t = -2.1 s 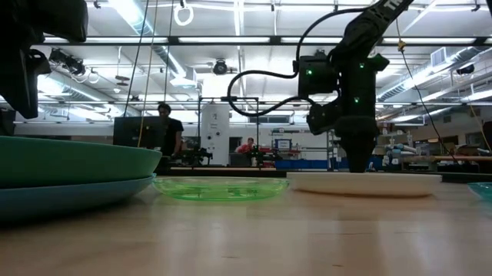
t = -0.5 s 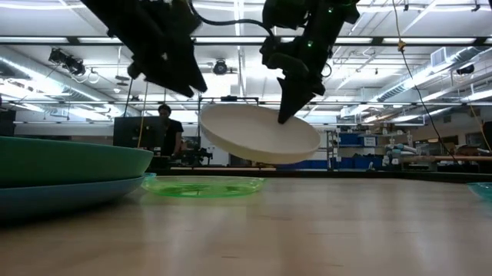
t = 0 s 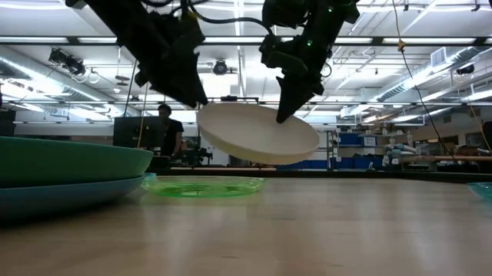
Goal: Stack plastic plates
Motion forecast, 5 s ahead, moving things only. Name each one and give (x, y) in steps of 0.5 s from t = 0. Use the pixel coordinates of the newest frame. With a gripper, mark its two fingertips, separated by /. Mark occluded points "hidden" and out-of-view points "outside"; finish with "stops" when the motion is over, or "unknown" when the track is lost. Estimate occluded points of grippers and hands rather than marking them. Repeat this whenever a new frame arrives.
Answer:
white plastic plate: (258, 133) (246, 126) (236, 125) (219, 126) (202, 127) (194, 118) (182, 58) (92, 10) (30, 24) (15, 64) (4, 100)
opaque green plate: (38, 162) (38, 162) (38, 162) (31, 162) (24, 162) (19, 163) stops
robot's left gripper: (196, 105)/(208, 102) (200, 106)/(209, 102) (200, 107)/(204, 105) (198, 109)/(200, 108) (191, 108)/(193, 107) (168, 92)/(169, 91) (167, 59)/(168, 56) (100, 27)/(99, 21) (18, 42)/(14, 36) outside outside
robot's right gripper: (279, 122)/(280, 122) (269, 117)/(270, 117) (261, 112)/(262, 112) (257, 108)/(259, 109) (258, 97)/(264, 102) (273, 77)/(280, 82) (287, 93)/(293, 98) (275, 85)/(280, 92) (226, 80)/(232, 91) (213, 84)/(220, 93) (213, 83)/(219, 93)

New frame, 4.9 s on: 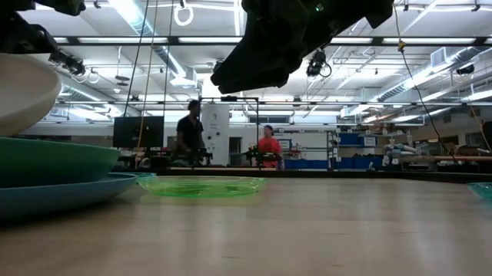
white plastic plate: (4, 96) (4, 117) (4, 150) hidden hidden hidden hidden hidden hidden hidden hidden
translucent teal plate: (108, 181) (108, 181) (108, 181) (108, 181) (108, 181) (108, 181) (108, 181) (108, 181) (107, 149) (106, 110) (66, 83)
robot's left gripper: outside outside outside (62, 127)/(51, 125) (98, 142)/(91, 148) (104, 159)/(95, 167) (95, 174)/(87, 182) (91, 178)/(91, 178) (105, 141)/(105, 141) (96, 86)/(96, 86) (18, 41)/(18, 41)

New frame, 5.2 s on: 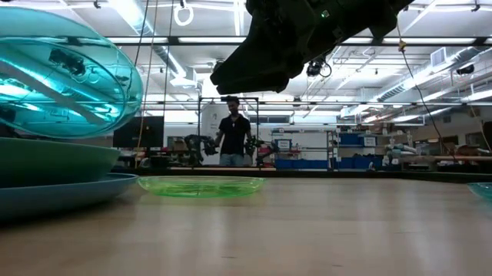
translucent teal plate: (42, 74) (8, 65) (3, 94) (0, 111) hidden hidden hidden hidden hidden hidden hidden
translucent lime green plate: (201, 186) (201, 186) (201, 186) (201, 186) (201, 186) (201, 186) (201, 186) (201, 186) (201, 186) (200, 184) (172, 161)
robot's left gripper: outside outside outside outside outside (77, 107)/(49, 93) (149, 133)/(134, 126) (172, 177)/(156, 178) (174, 183)/(160, 188) (164, 186)/(161, 187) (159, 176)/(158, 176)
robot's right gripper: (213, 82)/(218, 93) (213, 83)/(218, 93) (213, 83)/(218, 93) (213, 83)/(218, 94) (213, 82)/(217, 93) (217, 87)/(221, 98) (239, 106)/(244, 111) (258, 114)/(265, 115) (261, 117)/(267, 117) stops

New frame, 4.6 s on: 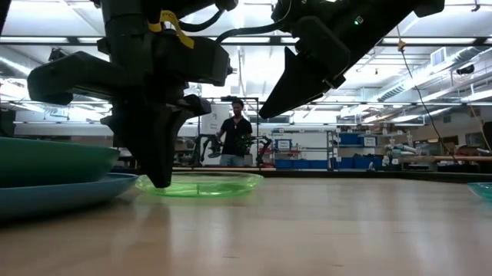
translucent lime green plate: (199, 184) (166, 155) (132, 126) (92, 92) (42, 50) (10, 63) (2, 100) (0, 134) hidden hidden hidden
robot's left gripper: (163, 186)/(162, 186) (157, 162)/(157, 162) (126, 97)/(126, 97) (71, 50)/(71, 50) outside outside outside outside outside (193, 39)/(173, 39) (257, 94)/(242, 106)
robot's right gripper: (261, 118)/(268, 118) (261, 118)/(268, 117) (263, 116)/(269, 115) (261, 113)/(267, 113) (257, 113)/(265, 113) (258, 114)/(264, 115) (264, 123)/(268, 122) (262, 123)/(266, 124) (261, 122)/(264, 123) (353, 134)/(341, 136) outside/(468, 152)

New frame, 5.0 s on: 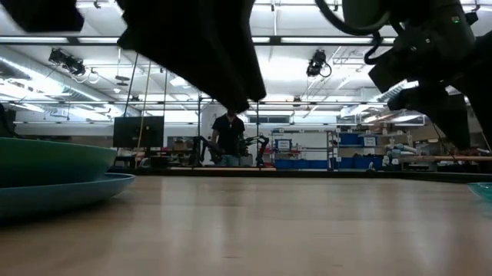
translucent teal plate: (488, 192) (488, 192) (487, 187) (485, 192) (458, 176) (425, 158) (389, 150) (382, 140) (375, 131) (378, 122) (357, 116)
robot's left gripper: (257, 94)/(242, 106) (239, 115)/(225, 127) (229, 80)/(218, 85) (232, 76)/(222, 80) (243, 46)/(229, 50) (280, 49)/(267, 61) (316, 65)/(305, 82) (311, 106)/(294, 126) (310, 110)/(292, 130) (300, 122)/(299, 123) (299, 122)/(298, 124)
robot's right gripper: outside/(468, 152) outside/(474, 170) outside outside (465, 161)/(465, 161) (408, 134)/(408, 134) (390, 131)/(390, 131) (379, 125)/(379, 125) (377, 122)/(377, 122) (376, 122)/(376, 122) (365, 119)/(367, 129)

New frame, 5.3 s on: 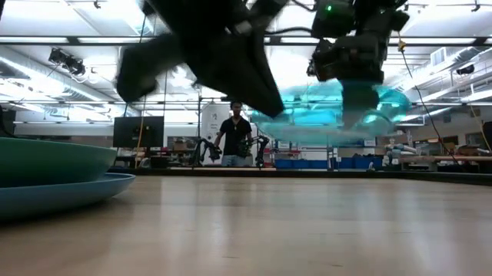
translucent teal plate: (331, 113) (194, 75) (67, 75) (12, 89) (0, 107) (0, 130) hidden hidden hidden hidden hidden
robot's left gripper: (278, 110)/(276, 112) (150, 44)/(148, 44) outside outside outside outside outside outside (27, 19)/outside (25, 18)/outside (33, 19)/outside
robot's right gripper: (347, 120)/(349, 128) (318, 115)/(321, 118) (320, 119)/(325, 122) (319, 103)/(325, 110) (328, 94)/(334, 102) (330, 93)/(335, 101) (331, 93)/(335, 101) (402, 76)/(397, 94) outside outside outside

